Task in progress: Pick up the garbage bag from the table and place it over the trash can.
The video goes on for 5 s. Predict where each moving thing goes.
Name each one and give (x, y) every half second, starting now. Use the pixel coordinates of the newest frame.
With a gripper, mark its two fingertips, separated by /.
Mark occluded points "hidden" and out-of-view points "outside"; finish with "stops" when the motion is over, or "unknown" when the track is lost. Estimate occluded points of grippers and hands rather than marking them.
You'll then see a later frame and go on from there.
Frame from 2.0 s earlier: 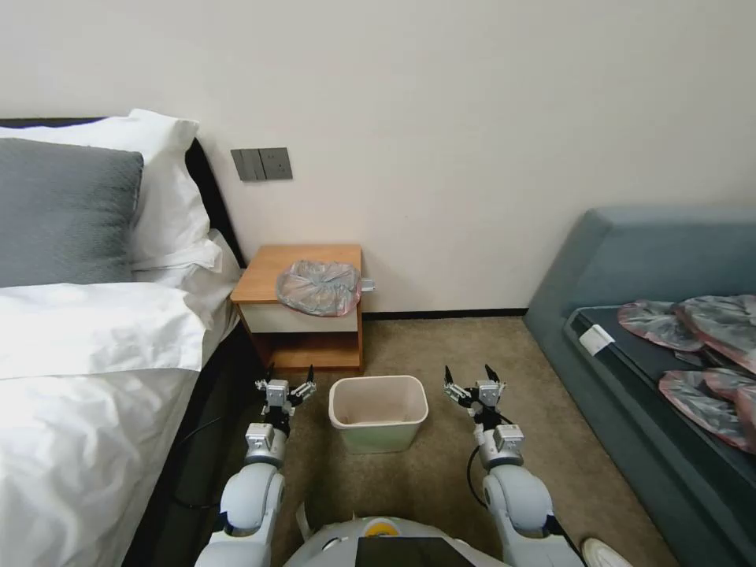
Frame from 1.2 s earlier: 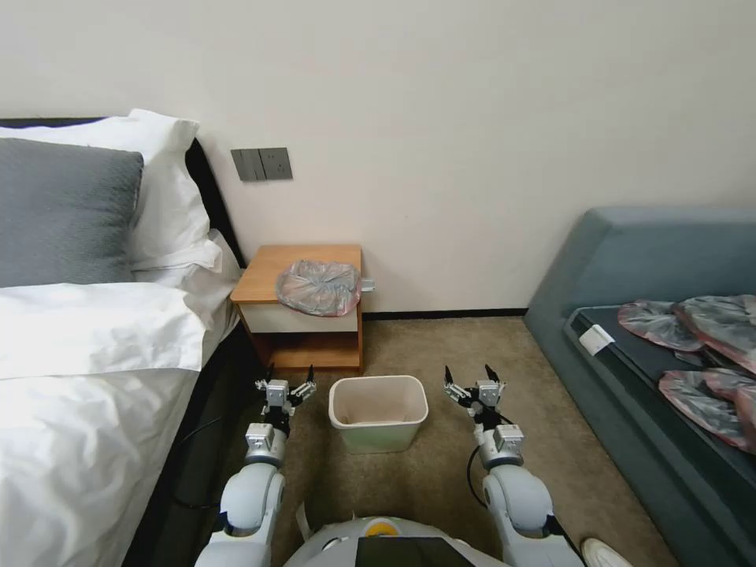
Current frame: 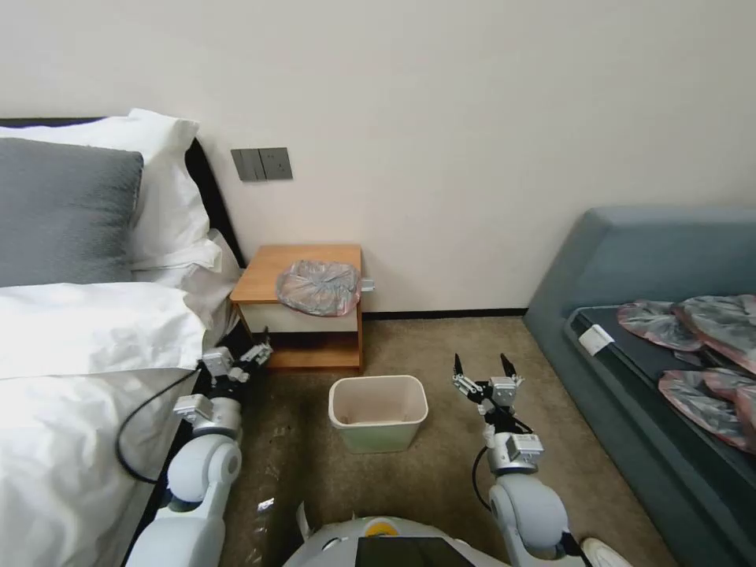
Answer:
gray garbage bag with red rim: (320, 288) (320, 288) (320, 288) (320, 288) (320, 288) (320, 288) (321, 288) (324, 302) (330, 337) (337, 372) (346, 403)
left gripper: (240, 330)/(267, 327) (249, 340)/(277, 338) (258, 351)/(286, 349) (262, 356)/(289, 353) (265, 360)/(290, 356) (267, 360)/(292, 356) (268, 360)/(293, 356) (263, 359)/(288, 356) (249, 357)/(275, 355) (239, 356)/(266, 354) (246, 356)/(274, 353)
right gripper: (456, 353)/(501, 353) (434, 339)/(469, 327) (413, 324)/(436, 301) (391, 310)/(406, 284) (368, 297)/(376, 271) (361, 290)/(364, 275) (361, 287)/(362, 282) (363, 299)/(365, 296) (368, 331)/(370, 327) (375, 362)/(377, 359) (389, 391)/(390, 385)

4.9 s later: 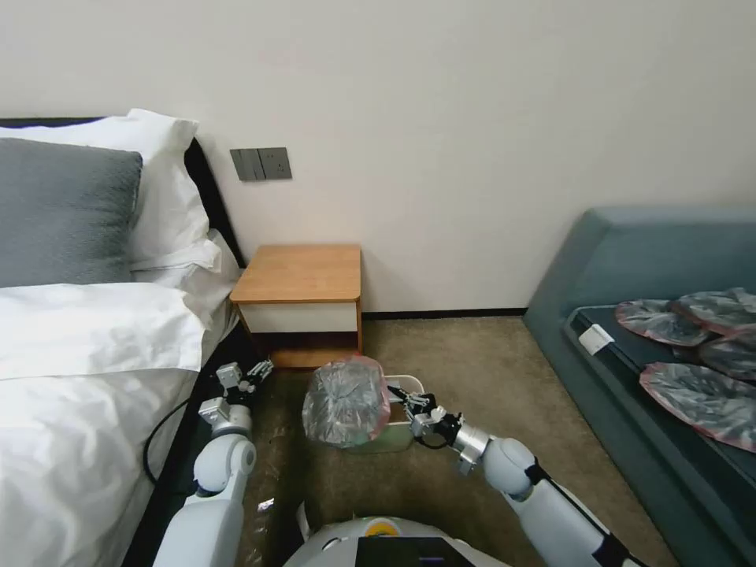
left gripper: (244, 357)/(272, 353) (254, 354)/(283, 351) (285, 368)/(314, 366) (307, 394)/(335, 395) (316, 402)/(348, 404) (326, 402)/(356, 399) (308, 398)/(335, 399) (304, 399)/(330, 400) (307, 401)/(333, 402) (319, 404)/(344, 404) (326, 403)/(342, 404)
right gripper: (386, 389)/(387, 385) (400, 400)/(401, 383) (421, 391)/(433, 359) (424, 383)/(443, 348) (423, 382)/(444, 347) (421, 383)/(442, 347) (418, 382)/(439, 347) (415, 383)/(436, 348) (413, 384)/(433, 349) stops

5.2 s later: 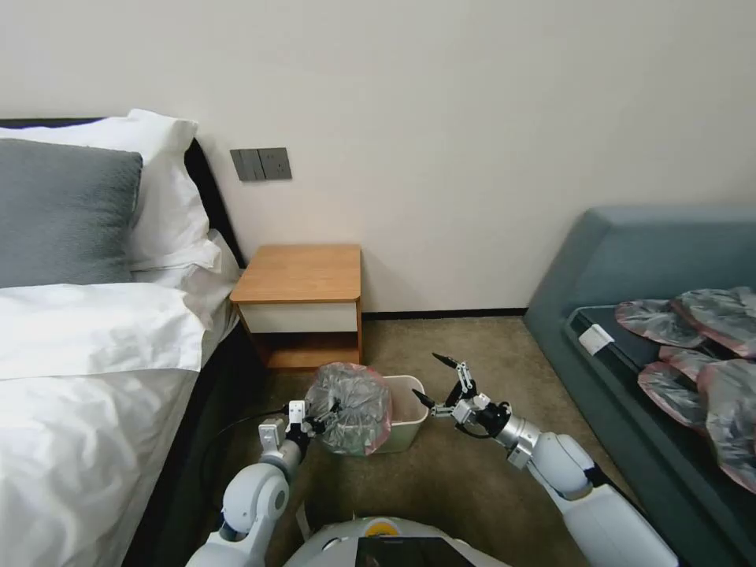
gray garbage bag with red rim: (348, 409) (353, 409) (350, 407) (347, 404) (331, 375) (332, 367) (329, 363) (326, 361) (324, 359) (325, 358) (329, 355)
pale green trash can: (378, 412) (376, 413) (371, 413) (366, 413) (354, 382) (355, 376) (353, 373) (350, 371) (348, 370) stops
left gripper: (327, 402)/(338, 403) (332, 398)/(337, 399) (328, 394)/(333, 395) (324, 389)/(329, 391) (306, 363)/(311, 364) (306, 355)/(311, 356) (303, 351)/(308, 353) (300, 349)/(305, 350) stops
right gripper: (411, 389)/(431, 352) (410, 392)/(430, 357) (409, 387)/(432, 352) (408, 383)/(433, 348) (393, 353)/(429, 328) (374, 346)/(402, 323) (360, 340)/(384, 322) (348, 334)/(367, 321) (341, 330)/(353, 322) (349, 329)/(351, 326) (361, 326)/(363, 323)

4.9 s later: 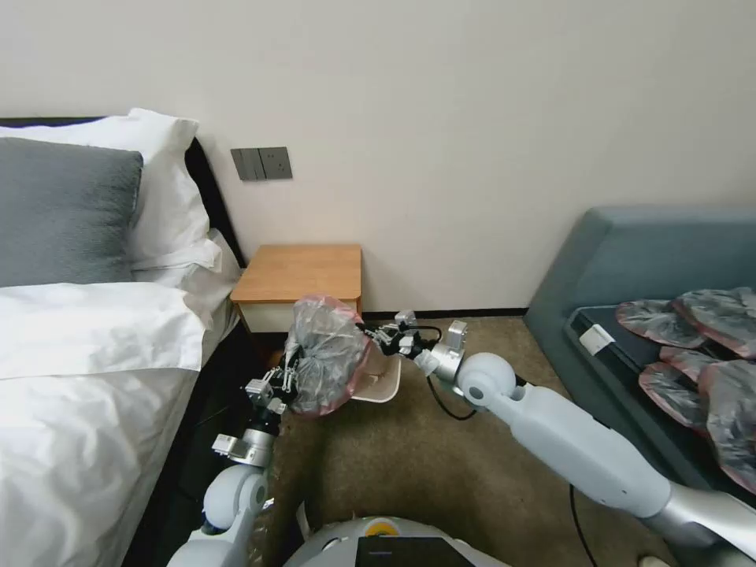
gray garbage bag with red rim: (327, 356) (338, 354) (345, 359) (340, 361) stops
pale green trash can: (346, 367) (339, 363) stops
left gripper: (297, 345)/(301, 346) (291, 348)/(295, 350) (289, 348)/(294, 350) (287, 350)/(292, 351) (280, 356)/(285, 357) stops
right gripper: (354, 325)/(357, 322) (385, 328)/(387, 326) (404, 340)/(405, 338) (396, 348)/(403, 339) (377, 366)/(390, 328) (367, 382)/(374, 339) (358, 397)/(358, 357) (355, 393)/(355, 361) (355, 385)/(355, 364) (355, 376)/(355, 367) (354, 372)/(354, 369)

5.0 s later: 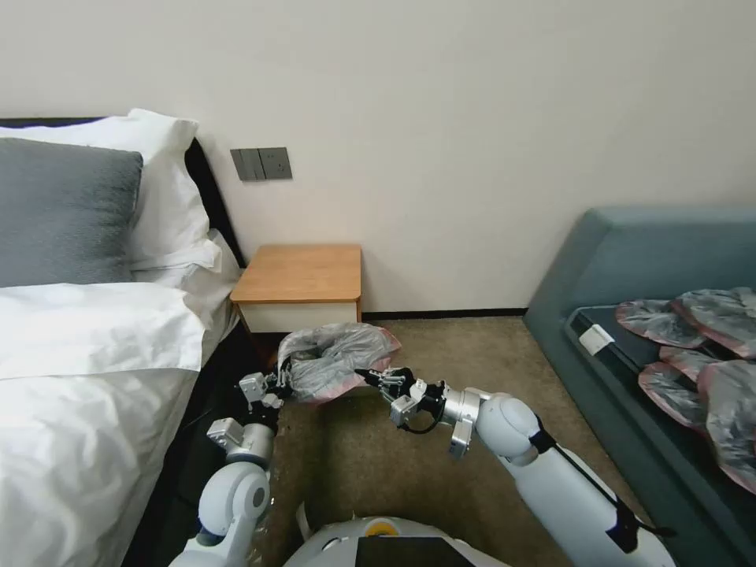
left gripper: (286, 357)/(291, 358) (283, 354)/(288, 356) (282, 353)/(287, 354) (283, 352)/(288, 354) (282, 351)/(287, 352) (286, 348)/(290, 349) (288, 347)/(292, 348) stops
right gripper: (354, 372)/(354, 369) (357, 392)/(357, 390) (361, 399)/(361, 396) (365, 409)/(366, 399) (371, 392)/(385, 373) (382, 339)/(410, 321) (380, 334)/(402, 322) (378, 330)/(394, 324) (381, 328)/(393, 325) (389, 326)/(396, 324) (397, 325)/(401, 324)

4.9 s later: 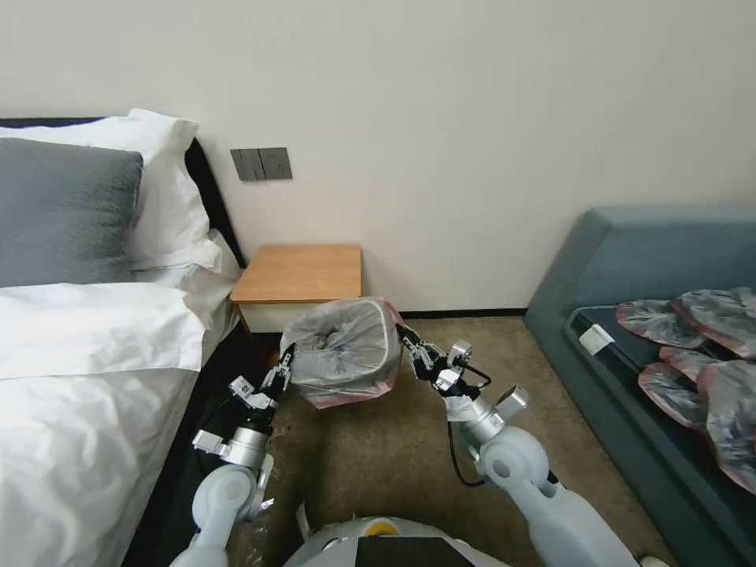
gray garbage bag with red rim: (343, 352) (346, 349) (344, 351) (337, 358) (336, 362) (334, 366) (335, 369) (340, 371) (346, 373) (345, 378) (346, 390)
pale green trash can: (340, 351) (341, 349) (339, 351) (336, 359) (337, 363) (337, 368) (339, 371) (343, 373) (347, 375) (346, 380) (347, 392)
left gripper: (292, 343)/(297, 344) (292, 342)/(297, 343) (290, 343)/(295, 344) (287, 347)/(292, 348) (288, 348)/(293, 349) (289, 350)/(294, 351) (290, 350)/(295, 352) (293, 351)/(298, 352) (296, 353)/(300, 354) (296, 359)/(300, 361) (299, 374)/(304, 376)
right gripper: (395, 325)/(398, 324) (407, 328)/(411, 326) (409, 337)/(416, 332) (393, 348)/(404, 341) (374, 349)/(382, 344) (355, 350)/(361, 346) (339, 355)/(344, 351) (327, 362)/(331, 358) (320, 363)/(324, 360) (336, 358)/(341, 354) (365, 347)/(370, 344)

